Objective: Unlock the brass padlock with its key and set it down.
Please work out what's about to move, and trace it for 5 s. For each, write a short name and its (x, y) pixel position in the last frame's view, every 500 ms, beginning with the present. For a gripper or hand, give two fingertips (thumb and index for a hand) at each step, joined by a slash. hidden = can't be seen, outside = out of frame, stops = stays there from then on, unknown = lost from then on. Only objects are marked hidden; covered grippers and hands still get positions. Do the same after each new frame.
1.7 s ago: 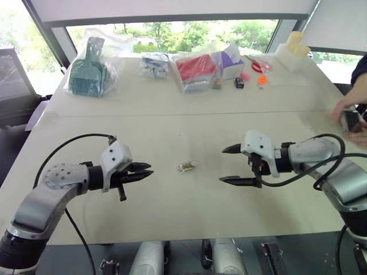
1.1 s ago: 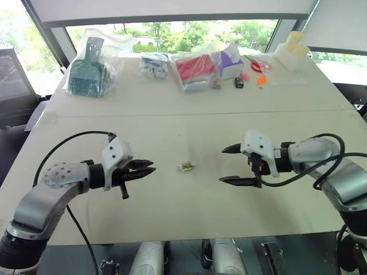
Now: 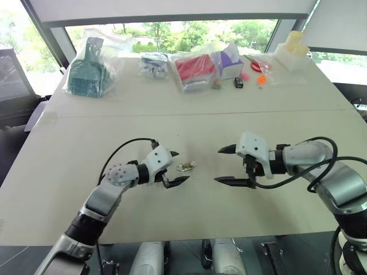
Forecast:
brass padlock: (185, 167) (179, 168) (174, 160) (170, 146) (169, 141) (168, 139) (167, 141) (169, 145) (170, 140) stops
small silver key: (193, 164) (188, 166) (182, 159) (179, 145) (178, 142) (177, 140) (176, 142) (177, 146) (178, 141) stops
left gripper: (179, 154)/(190, 176) (180, 159)/(186, 173) (179, 155)/(182, 164) (176, 141)/(177, 151) (175, 136)/(176, 146) (175, 134)/(175, 144) (173, 136)/(174, 146) (175, 140)/(175, 151) (176, 135)/(176, 145) stops
right gripper: (217, 152)/(214, 179) (214, 151)/(210, 178) (203, 143)/(200, 171) (185, 128)/(184, 157) (177, 134)/(177, 145) (175, 139)/(175, 142) (173, 141)/(173, 142) (175, 145)/(175, 147) (176, 140)/(176, 141) (181, 126)/(180, 141) (176, 125)/(177, 146)

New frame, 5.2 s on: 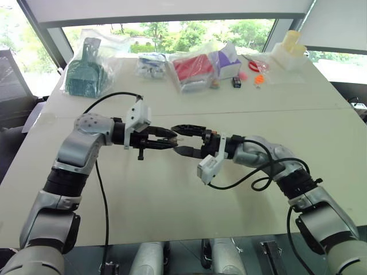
left gripper: (177, 135)/(178, 145) (177, 135)/(177, 145) (170, 126)/(173, 150) (162, 128)/(163, 135) (165, 135)/(165, 137) (164, 141)/(165, 144) (165, 128)/(169, 144) (164, 132)/(169, 149) (167, 134)/(172, 150) stops
right gripper: (171, 128)/(173, 149) (171, 137)/(173, 143) (169, 138)/(172, 144) (169, 139)/(172, 144) (169, 139)/(171, 144) (169, 140)/(172, 146) (169, 140)/(172, 146) (169, 140)/(172, 146) (169, 140)/(172, 146) (168, 139)/(172, 147) (168, 136)/(171, 148)

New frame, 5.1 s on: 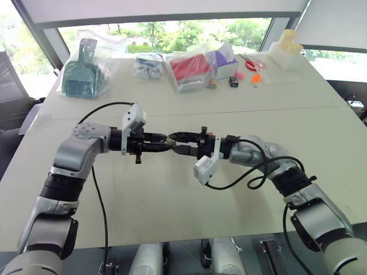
brass padlock: (167, 142) (162, 146) (162, 146) (163, 145) (163, 144) (164, 144) (166, 145) (168, 146) (169, 147) (164, 136) (162, 132)
small silver key: (177, 143) (171, 145) (172, 144) (172, 145) (173, 144) (174, 143) (176, 145) (177, 146) (178, 147) (174, 135) (171, 130)
dark smartphone: hidden hidden hidden hidden hidden hidden hidden hidden (359, 89) (350, 88) (351, 89)
left gripper: (168, 137)/(171, 147) (162, 142)/(166, 151) (163, 141)/(166, 151) (163, 141)/(167, 151) (164, 140)/(167, 150) (165, 139)/(168, 150) (167, 141)/(170, 151) (170, 141)/(171, 151) (171, 142)/(171, 152) (164, 133)/(169, 142) (162, 128)/(166, 137)
right gripper: (168, 136)/(171, 148) (177, 123)/(179, 147) (174, 136)/(175, 142) (172, 135)/(173, 144) (172, 139)/(173, 144) (171, 142)/(172, 144) (174, 144)/(174, 146) (176, 145)/(176, 148) (177, 146)/(177, 150) (172, 134)/(173, 136) (169, 129)/(174, 148)
hand on the left: outside outside outside outside outside outside outside outside (353, 79)/(357, 99) (337, 77)/(348, 97) (336, 78)/(348, 98)
hand on the right: outside outside outside outside outside outside outside outside outside (364, 92)/(353, 101) (364, 101)/(354, 104)

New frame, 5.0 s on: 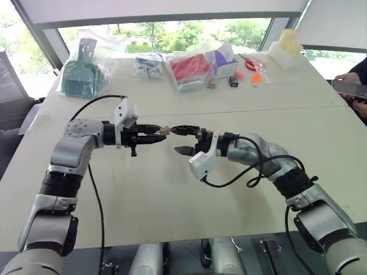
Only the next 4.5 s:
brass padlock: (162, 132) (165, 136) (165, 139) (163, 141) (163, 141) (163, 141) (163, 139) (169, 139) (177, 143) (183, 146)
small silver key: (171, 130) (174, 135) hidden hidden hidden hidden hidden hidden hidden (193, 148)
dark smartphone: (351, 89) (354, 93) (360, 94) (353, 81) (343, 79) (341, 85) (336, 90) (333, 93) stops
left gripper: (162, 128)/(166, 137) (165, 132)/(169, 142) (165, 135)/(170, 144) (159, 127)/(165, 150) (160, 125)/(163, 133) (159, 138)/(159, 140) (161, 139)/(162, 141) (160, 141)/(161, 143) (156, 145)/(157, 147) (155, 148)/(155, 150)
right gripper: (169, 129)/(174, 148) (165, 131)/(169, 144) (165, 135)/(168, 141) (165, 136)/(168, 142) (165, 136)/(168, 142) (165, 136)/(168, 142) (165, 135)/(168, 141) (169, 134)/(173, 142) (176, 136)/(181, 147) (183, 133)/(189, 151)
hand on the left: (336, 78)/(348, 98) (345, 80)/(356, 103) (358, 88)/(365, 108) (365, 69)/(365, 101) (353, 63)/(358, 89) (343, 69)/(356, 100) (339, 74)/(351, 105) (338, 78)/(345, 107) (338, 81)/(343, 107) (338, 83)/(342, 108)
hand on the right: (364, 101)/(354, 104) (365, 112)/(357, 115) outside outside outside outside outside outside outside outside

